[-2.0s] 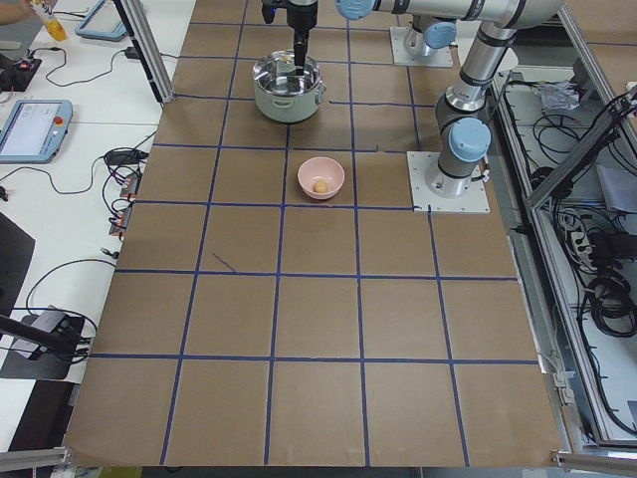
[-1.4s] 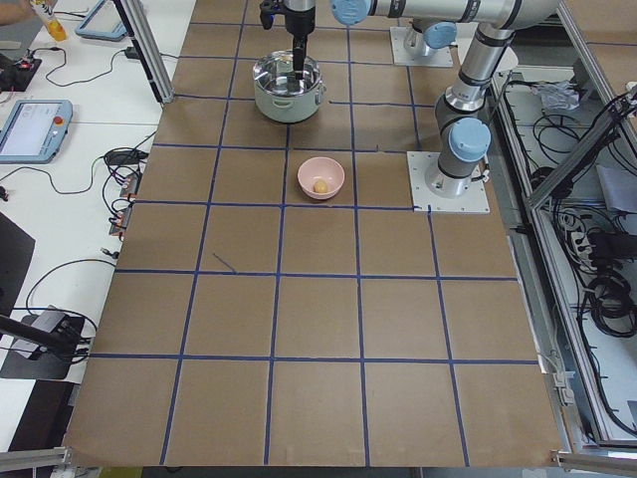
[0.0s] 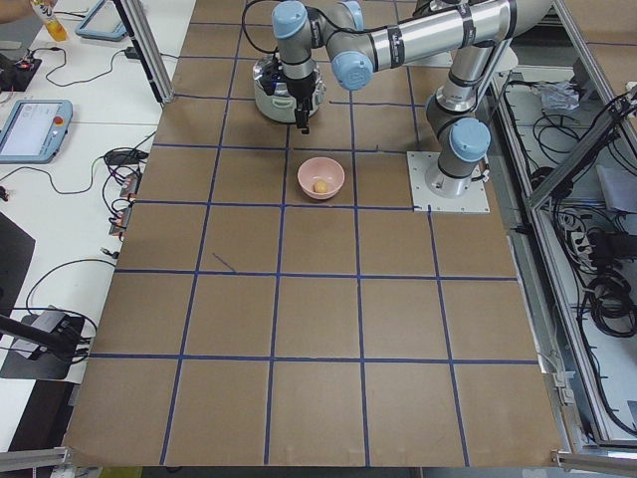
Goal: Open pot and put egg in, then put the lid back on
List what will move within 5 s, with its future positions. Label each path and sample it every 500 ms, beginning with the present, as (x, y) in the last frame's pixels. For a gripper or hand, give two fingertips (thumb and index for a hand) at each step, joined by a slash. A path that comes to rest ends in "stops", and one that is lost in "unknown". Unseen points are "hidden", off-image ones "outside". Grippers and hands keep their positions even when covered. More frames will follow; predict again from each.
human hand: (41, 8)/(48, 10) (42, 9)/(49, 11) (42, 9)/(49, 11) (39, 20)/(44, 26) (33, 29)/(40, 32) (27, 38)/(35, 36) (25, 42)/(33, 39) stops
robot's left gripper: (307, 134)/(310, 112) (309, 153)/(313, 132) (311, 162)/(316, 141) (313, 174)/(320, 155) (320, 184)/(326, 163) (321, 185)/(327, 164) stops
robot's right gripper: outside outside outside outside outside outside outside (286, 30)/(289, 17) (281, 55)/(286, 41) (279, 68)/(284, 54) (284, 71)/(288, 58)

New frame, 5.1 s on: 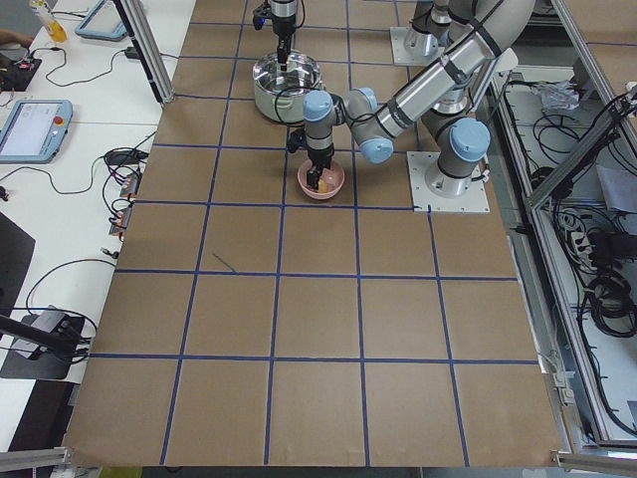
brown egg: (320, 186) (320, 186) (321, 186) (321, 186) (322, 185) (324, 184) (327, 182) (329, 181) (329, 179) (324, 174) (313, 157)
glass pot lid: (287, 72) (286, 69) (291, 43) (301, 22) (310, 1) stops
human hand: (25, 44)/(32, 42) (25, 44)/(32, 42) (22, 44)/(29, 42) (12, 43)/(18, 41) (3, 43)/(8, 40) outside outside outside outside (28, 50)/(37, 48) (19, 49)/(27, 47)
robot's left gripper: (317, 188)/(327, 169) (314, 189)/(323, 170) (314, 188)/(323, 169) (315, 188)/(324, 170) (316, 190)/(325, 171) (320, 190)/(329, 171) (321, 189)/(329, 172) (325, 186)/(329, 176) (326, 185)/(330, 176) (323, 183)/(327, 173) (312, 170)/(317, 159)
robot's right gripper: (284, 71)/(288, 58) (285, 68)/(287, 60) (292, 29)/(295, 21) outside outside stops

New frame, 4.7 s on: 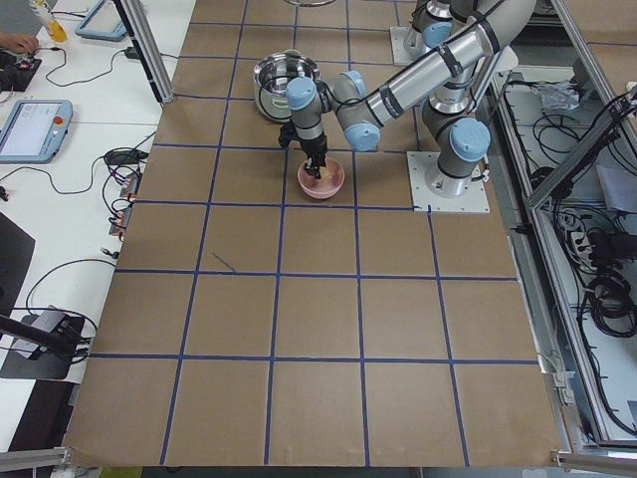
brown egg: (322, 172) (308, 148) (296, 122) (286, 97) (281, 80) (285, 85) hidden hidden hidden hidden hidden
glass pot lid: (310, 1) (310, 1) hidden hidden hidden (310, 1) hidden hidden hidden (282, 68) (282, 69)
human hand: (28, 50)/(37, 48) (13, 48)/(21, 46) outside outside outside outside (6, 62)/(14, 63) stops
robot's left gripper: (319, 178)/(323, 168) (307, 161)/(311, 151) (286, 114)/(290, 104) (277, 84)/(280, 74) (275, 85)/(278, 76) (280, 89)/(283, 80) (275, 83)/(281, 66) (290, 82)/(293, 62) (308, 65)/(309, 46) stops
robot's right gripper: outside outside outside outside outside outside outside outside (290, 15)/(289, 7) (282, 55)/(282, 48) (283, 66)/(283, 58)

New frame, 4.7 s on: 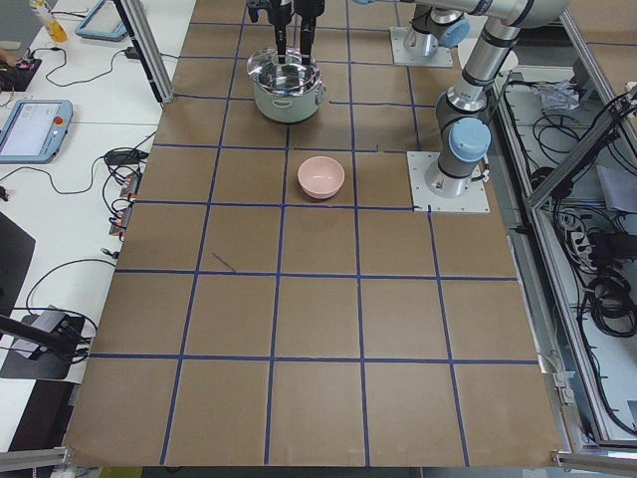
robot's right gripper: (282, 62)/(282, 55) (284, 67)/(283, 59) (285, 70)/(284, 61) (285, 68)/(284, 60) (288, 68)/(287, 59) (289, 69)/(288, 60) (288, 69)/(286, 61) (288, 68)/(286, 54) (299, 26)/(298, 12) outside outside

